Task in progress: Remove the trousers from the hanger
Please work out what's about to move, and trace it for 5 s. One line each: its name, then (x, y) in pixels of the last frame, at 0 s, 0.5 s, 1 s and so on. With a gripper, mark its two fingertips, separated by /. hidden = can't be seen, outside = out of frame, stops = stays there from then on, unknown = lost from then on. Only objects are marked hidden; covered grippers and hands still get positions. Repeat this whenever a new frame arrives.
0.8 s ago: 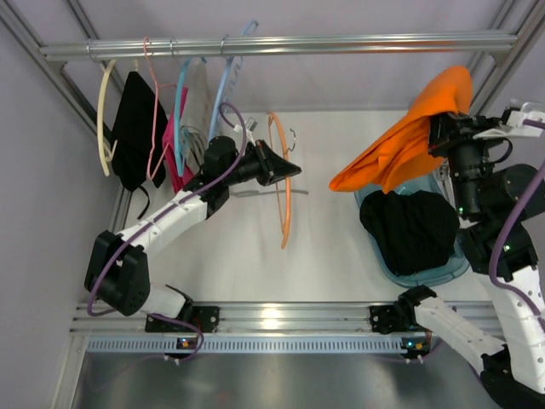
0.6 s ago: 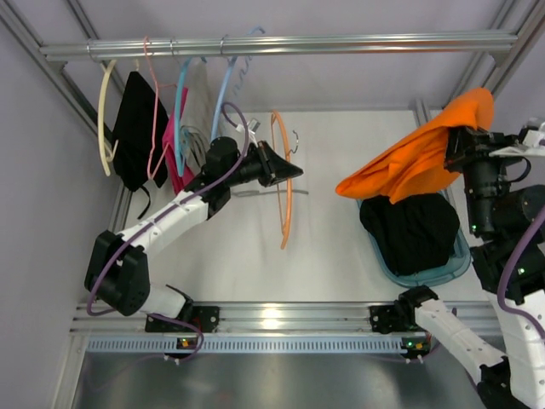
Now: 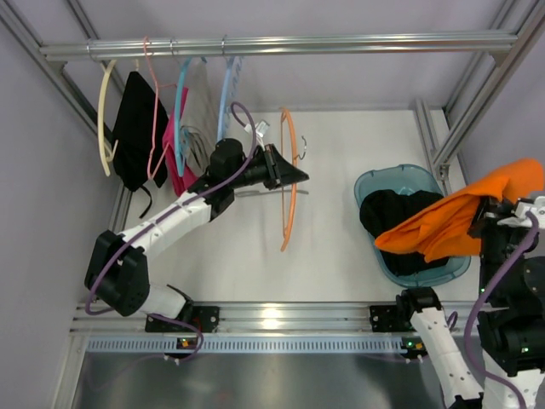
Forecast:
orange trousers: (464, 213) (429, 223) (419, 224) stops
orange hanger: (290, 176) (293, 171) (295, 170) (298, 170) (302, 169) (305, 160) (309, 163) (307, 163) (299, 144) (281, 118) (268, 106)
robot's left gripper: (307, 177)/(308, 177) (312, 177)/(313, 177) (312, 176)/(312, 175) (315, 169)/(315, 169) (318, 166)/(319, 165) (322, 157)/(322, 157) (322, 156)/(326, 152) (300, 154)/(309, 158) (273, 131)/(289, 154) (239, 93)/(260, 110) (230, 90)/(251, 103)
robot's right gripper: (489, 186)/(490, 187) (430, 190)/(431, 190) (383, 179)/(414, 181) (344, 175)/(359, 168) (310, 197)/(312, 191) (301, 200)/(302, 196) (300, 200)/(300, 200) (300, 197)/(300, 197) (292, 174)/(292, 174) (272, 136)/(272, 136) (257, 124)/(257, 124)

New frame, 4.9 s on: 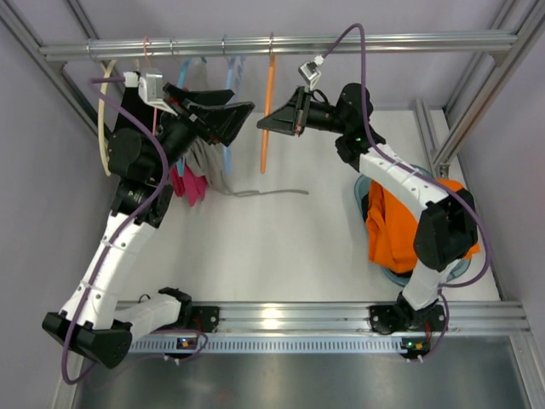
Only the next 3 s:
orange hanger: (268, 107) (267, 98) (268, 93) (268, 106) stops
robot's left gripper: (230, 90)/(251, 102) (230, 97)/(250, 106) (230, 104)/(249, 111) (229, 104)/(248, 111) (224, 115)/(248, 125) (211, 153)/(238, 164) unknown
robot's right gripper: (257, 124)/(257, 124) (251, 124)/(251, 124) (254, 121)/(254, 121) (258, 126)/(260, 130) (279, 135)/(286, 140) (332, 164)/(347, 160) unknown

